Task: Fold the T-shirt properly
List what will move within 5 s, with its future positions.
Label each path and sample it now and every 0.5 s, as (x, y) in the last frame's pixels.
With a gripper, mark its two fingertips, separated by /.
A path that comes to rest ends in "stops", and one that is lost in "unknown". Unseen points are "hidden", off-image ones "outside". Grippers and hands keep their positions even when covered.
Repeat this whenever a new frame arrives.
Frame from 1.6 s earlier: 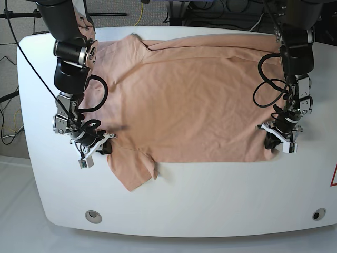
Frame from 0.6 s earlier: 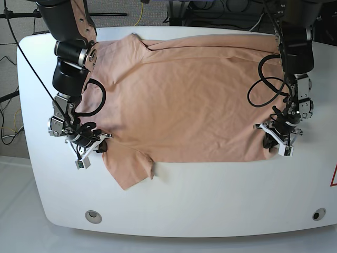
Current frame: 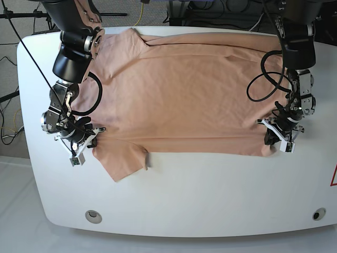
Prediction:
peach T-shirt: (177, 97) (177, 95) (176, 93) (176, 92) (182, 90) (190, 90) stops
robot's left gripper: (268, 145)/(268, 144) (268, 144)/(268, 144) (269, 148)/(268, 147) (273, 148)/(273, 148) (286, 136)/(286, 136) (288, 130)/(288, 130) (282, 128)/(281, 128) stops
robot's right gripper: (94, 145)/(94, 145) (89, 142)/(88, 142) (87, 144)/(86, 144) (80, 148)/(79, 148) (68, 134)/(67, 135) (69, 121)/(68, 121) (98, 131)/(87, 135) (122, 134)/(99, 143) (132, 122)/(109, 131) (137, 119)/(115, 128) (147, 120)/(125, 131)

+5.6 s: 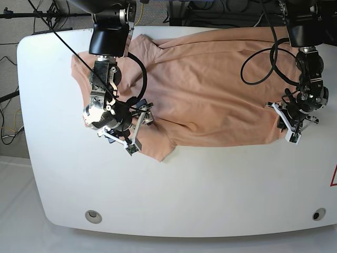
peach T-shirt: (189, 90) (189, 90) (189, 90) (189, 90) (188, 90) (188, 89) (188, 87) (188, 84) (188, 80) (189, 76) (189, 74)
robot's left gripper: (281, 128)/(280, 128) (279, 128)/(279, 128) (278, 128)/(277, 128) (278, 128)/(277, 128) (278, 128)/(277, 128) (279, 134)/(278, 134) (280, 137)/(279, 137) (278, 128)/(278, 128) (281, 116)/(281, 116) (290, 115)/(289, 115) (294, 111)/(293, 111)
robot's right gripper: (150, 121)/(130, 131) (143, 127)/(129, 134) (134, 128)/(126, 132) (131, 130)/(130, 130) (130, 133)/(130, 134) (127, 140)/(126, 141) (119, 136)/(118, 136) (119, 117)/(118, 117) (116, 104)/(115, 104) (105, 101)/(105, 101) (103, 91)/(103, 92)

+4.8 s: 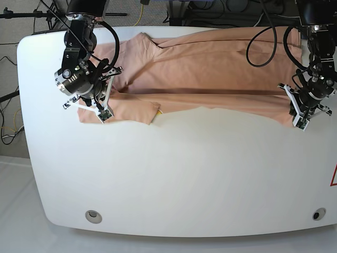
peach T-shirt: (190, 75) (189, 73) (187, 71) (186, 69) (186, 69) (186, 69) (186, 69) (186, 69) (186, 69) (185, 74) (183, 79)
robot's left gripper: (294, 116)/(293, 116) (295, 103)/(295, 103) (293, 85)/(292, 85) (290, 79)/(290, 79) (294, 81)/(288, 78) (304, 95)/(288, 87) (308, 109)/(292, 100) (300, 89)/(285, 78) (288, 65)/(288, 65) (276, 59)/(276, 59) (263, 87)/(262, 87)
robot's right gripper: (103, 97)/(103, 97) (104, 87)/(103, 87) (103, 88)/(103, 88) (103, 85)/(103, 85) (110, 78)/(96, 85) (113, 80)/(91, 92) (114, 86)/(90, 97) (122, 80)/(98, 91) (111, 83)/(109, 84) (121, 79)/(121, 79) (122, 82)/(122, 82)

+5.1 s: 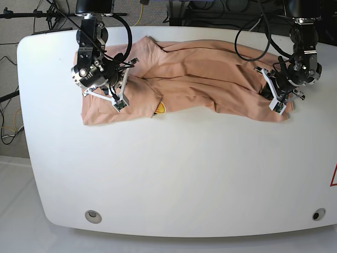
peach T-shirt: (183, 81) (181, 92) (180, 102) (177, 103) (175, 102) (173, 100) (171, 98) (174, 98) (175, 98) (177, 98) (180, 98)
robot's left gripper: (261, 90)/(261, 90) (257, 101)/(257, 100) (258, 102)/(257, 102) (260, 104)/(259, 104) (261, 104)/(260, 103) (261, 103)/(261, 103) (264, 103)/(264, 103) (272, 102)/(272, 102) (273, 102)/(272, 102) (274, 104)/(274, 104) (274, 105)/(274, 105)
robot's right gripper: (122, 83)/(122, 84) (117, 98)/(116, 98) (115, 109)/(114, 109) (109, 107)/(108, 107) (104, 103)/(104, 103) (100, 98)/(100, 98) (100, 96)/(100, 96) (103, 97)/(102, 97) (103, 97)/(103, 97) (103, 98)/(103, 98) (103, 100)/(103, 100)

